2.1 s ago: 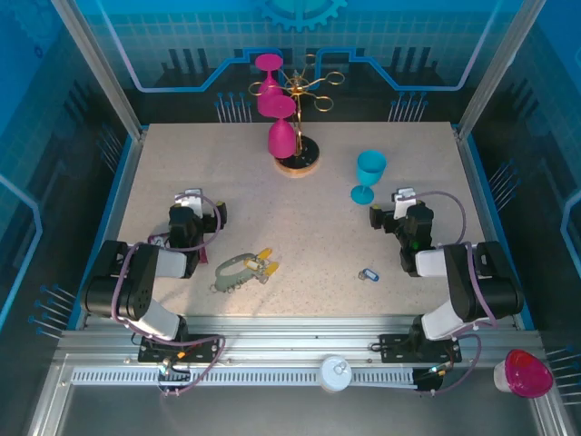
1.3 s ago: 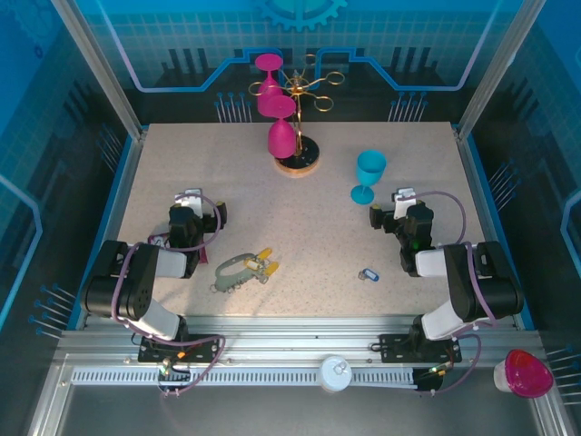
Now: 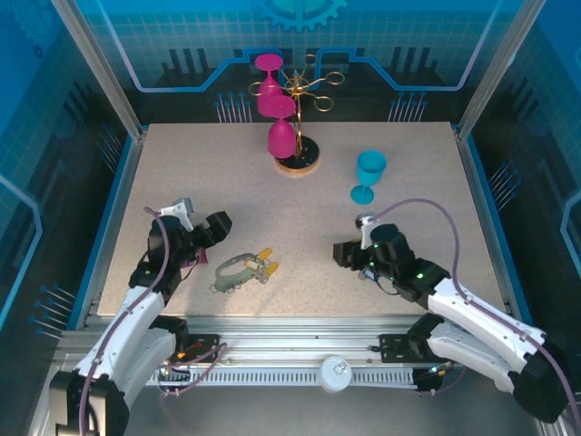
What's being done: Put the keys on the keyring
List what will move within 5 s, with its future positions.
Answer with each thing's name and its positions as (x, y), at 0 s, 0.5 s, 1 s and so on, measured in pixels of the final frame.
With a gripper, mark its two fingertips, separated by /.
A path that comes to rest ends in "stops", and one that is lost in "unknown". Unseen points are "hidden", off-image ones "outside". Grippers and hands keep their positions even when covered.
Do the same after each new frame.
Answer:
metal keyring holder with yellow tags: (243, 271) (243, 271) (243, 271) (243, 271) (243, 270) (247, 262) (258, 247) (275, 230) (279, 242) (293, 240) (290, 247)
robot's left gripper: (204, 225)/(227, 215) (193, 262)/(210, 245) (193, 296)/(210, 279) (206, 295)/(215, 285) (210, 291)/(213, 289) (214, 280)/(215, 280) (229, 250)/(229, 250) (257, 216)/(257, 217) (280, 221)/(280, 221) (286, 224)/(286, 224) (289, 227)/(289, 228)
robot's right gripper: (335, 246)/(351, 243) (269, 263)/(279, 256) (271, 266)/(280, 260) (276, 262)/(285, 257) (278, 263)/(285, 260) (279, 260)/(285, 257) (296, 241)/(300, 240) (317, 213)/(321, 211) (316, 227)/(322, 217) (304, 233)/(306, 225) (297, 231)/(298, 223)

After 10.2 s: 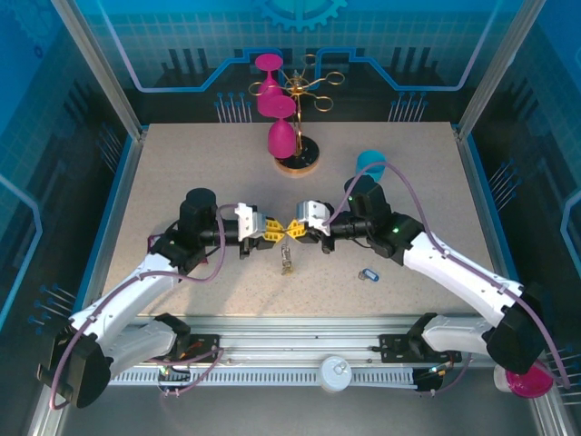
robot's left gripper: (285, 232)/(285, 235) (285, 235)/(285, 236) (285, 234)/(285, 234) (285, 233)/(285, 234) (286, 232)/(286, 234) (285, 231)/(285, 232) (280, 223)/(280, 223) stops
robot's right gripper: (289, 232)/(289, 231) (288, 235)/(288, 234) (291, 237)/(291, 231) (290, 233)/(290, 232) (289, 234)/(289, 233) (298, 236)/(301, 222) (345, 238)/(352, 235) (364, 264)/(373, 264) (365, 271)/(372, 273) (362, 273)/(367, 274) (361, 268)/(362, 268)

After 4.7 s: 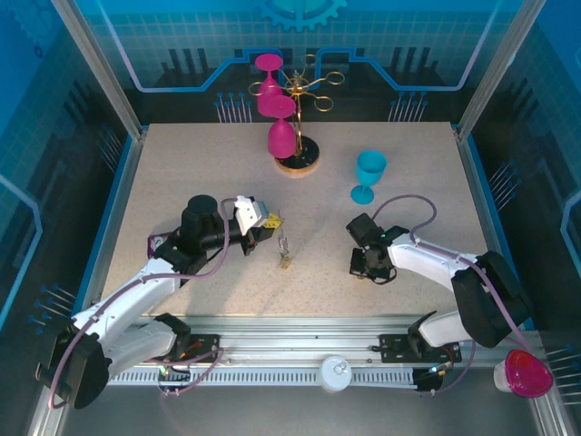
metal keyring holder with yellow tags: (282, 240) (282, 240) (283, 240) (283, 241) (285, 249) (288, 256) (289, 258) (290, 259) (289, 257) (288, 253) (286, 249)
key with blue tag: (369, 274) (369, 274) hidden hidden hidden (304, 253) (299, 252) (293, 250) (292, 246) (291, 241) (289, 237)
robot's left gripper: (280, 222)/(280, 222) (280, 222)/(281, 222) (281, 222)/(281, 223) (281, 222)/(281, 223) (281, 223)/(281, 224) (285, 235)/(286, 235) (289, 241)/(289, 242) (289, 242)/(289, 242) (288, 239)/(288, 240) (287, 236)/(287, 236) (285, 230)/(285, 230)
robot's right gripper: (363, 272)/(364, 272) (359, 268)/(359, 268) (356, 268)/(359, 268) (358, 267)/(358, 267) (335, 244)/(335, 243) (309, 249)/(309, 249) (302, 254)/(302, 253) (297, 244)/(297, 244) (295, 240)/(295, 239) (294, 235)/(294, 234) (292, 230)/(292, 229)

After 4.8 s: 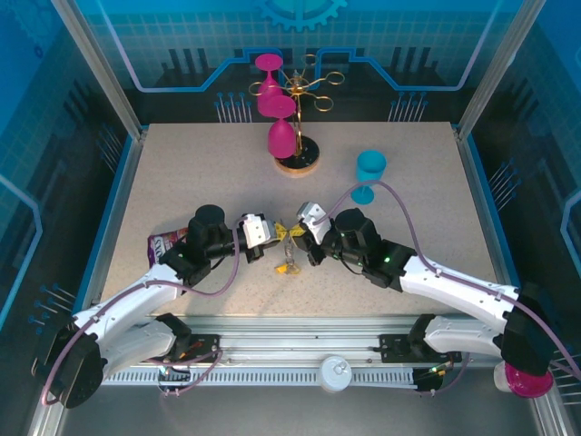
robot's left gripper: (286, 232)/(286, 232) (284, 228)/(284, 228) (283, 226)/(283, 226) (282, 227)/(282, 227) (282, 227)/(282, 227) (283, 226)/(283, 227) (280, 222)/(280, 222) (284, 228)/(284, 228) stops
robot's right gripper: (293, 231)/(293, 231) (291, 227)/(291, 227) (290, 226)/(290, 226) (291, 227)/(291, 227) (291, 227)/(293, 226) (298, 226)/(306, 220) (304, 238)/(307, 227) (297, 236)/(299, 229) (293, 236)/(295, 229) (293, 232)/(293, 232) (290, 235)/(292, 227)

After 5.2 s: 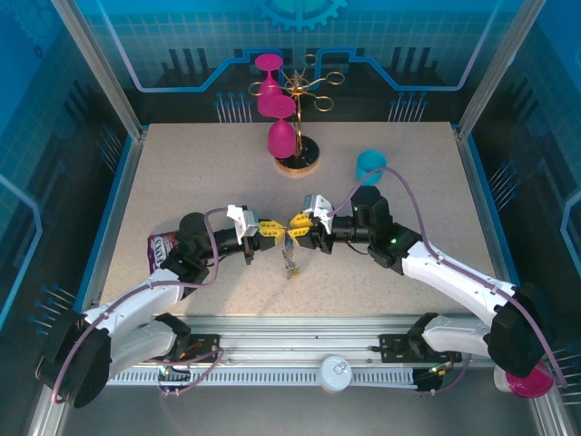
metal keyring holder with yellow tags: (289, 251) (283, 247) (287, 255) (287, 261) stops
key with blue tag: (288, 240) (287, 242) (288, 249) (289, 253) stops
robot's left gripper: (285, 230)/(285, 230) (284, 230)/(284, 231) (286, 236)/(286, 236) (285, 242)/(285, 243) (286, 240)/(286, 240) (285, 240)/(286, 244) (287, 244)/(287, 245) stops
robot's right gripper: (290, 233)/(291, 225) (289, 230)/(289, 230) (288, 236)/(289, 235) (296, 246)/(298, 236) (290, 242)/(291, 236) (289, 244)/(289, 243) (291, 244)/(291, 244) (297, 251)/(298, 242) (295, 247)/(295, 245) (294, 249)/(294, 248) (294, 252)/(296, 244)

